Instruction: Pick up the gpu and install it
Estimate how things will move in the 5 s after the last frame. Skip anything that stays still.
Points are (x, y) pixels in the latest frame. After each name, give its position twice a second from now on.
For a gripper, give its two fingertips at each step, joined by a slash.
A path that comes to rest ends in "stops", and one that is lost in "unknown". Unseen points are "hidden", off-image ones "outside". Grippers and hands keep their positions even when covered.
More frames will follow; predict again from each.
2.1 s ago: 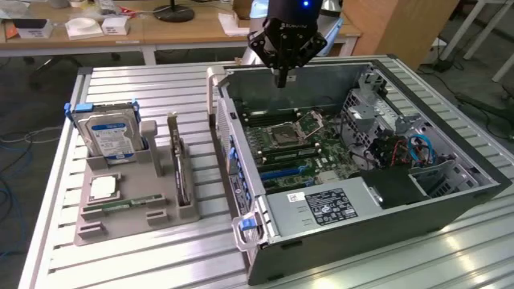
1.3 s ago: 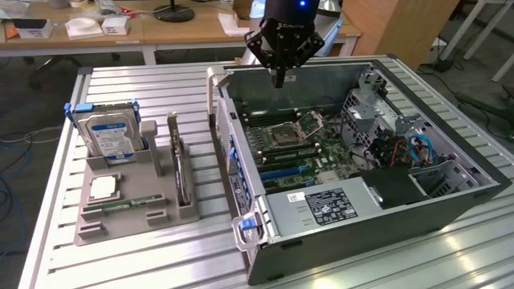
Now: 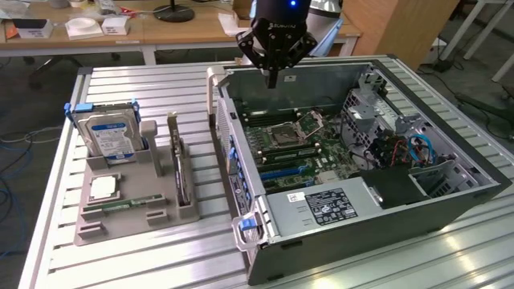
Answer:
gripper: (266, 97)/(266, 97) (263, 97)/(263, 97) (260, 97)/(260, 97) (257, 97)/(257, 97) (254, 97)/(254, 97) (251, 98)/(251, 98) (247, 98)/(247, 98) (243, 98)/(243, 98) (239, 98)/(239, 98) (235, 98)/(235, 98) (231, 98)/(231, 98)

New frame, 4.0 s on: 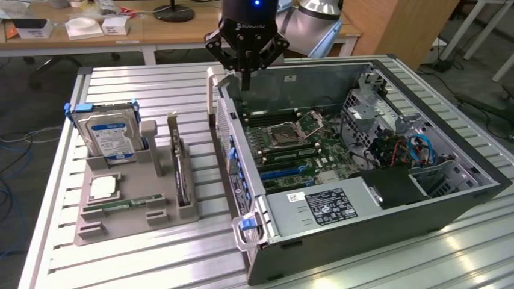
gripper: (239, 98)/(239, 98) (235, 98)/(235, 98) (231, 98)/(231, 98) (227, 99)/(227, 99) (223, 99)/(223, 99) (219, 99)/(218, 99) (214, 99)/(214, 99) (210, 100)/(210, 100) (206, 100)/(206, 100) (202, 100)/(202, 100) (197, 100)/(196, 100)

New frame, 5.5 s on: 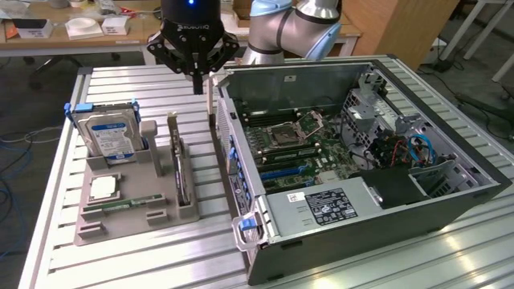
gripper: (190, 101)/(190, 101) (185, 101)/(185, 101) (178, 101)/(178, 101) (171, 102)/(171, 102) (164, 102)/(164, 102) (159, 102)/(158, 102) (153, 103)/(153, 103) (149, 103)/(149, 103) stops

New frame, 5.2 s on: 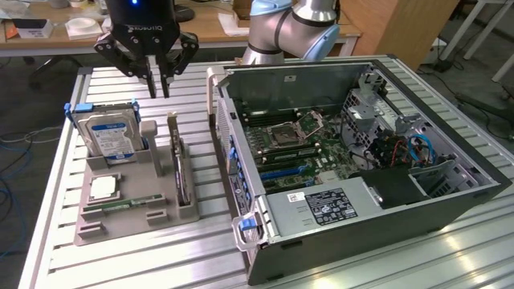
gripper: (154, 103)/(144, 103) (160, 103)/(138, 103) (162, 102)/(135, 103) (162, 102)/(135, 103) (162, 102)/(135, 103) (162, 102)/(135, 104) (162, 103)/(135, 105) (162, 105)/(135, 107) stops

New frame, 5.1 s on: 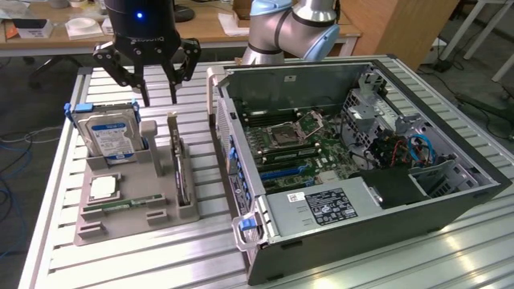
gripper: (162, 109)/(136, 111) (163, 110)/(136, 112) (163, 111)/(136, 113) (162, 112)/(136, 114) (160, 112)/(134, 114) (160, 113)/(134, 115) (160, 115)/(134, 117) (161, 117)/(135, 119) (161, 119)/(135, 121) (161, 121)/(135, 123) (161, 123)/(135, 125)

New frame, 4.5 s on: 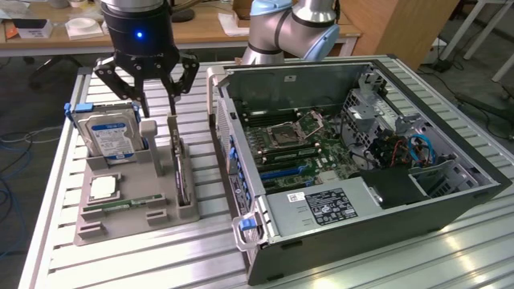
gripper: (161, 121)/(135, 123) (161, 123)/(135, 125) (162, 126)/(136, 128) (162, 128)/(136, 130) (162, 129)/(136, 131) (162, 130)/(136, 133) (162, 132)/(136, 134) (162, 134)/(137, 136) (162, 136)/(137, 138) stops

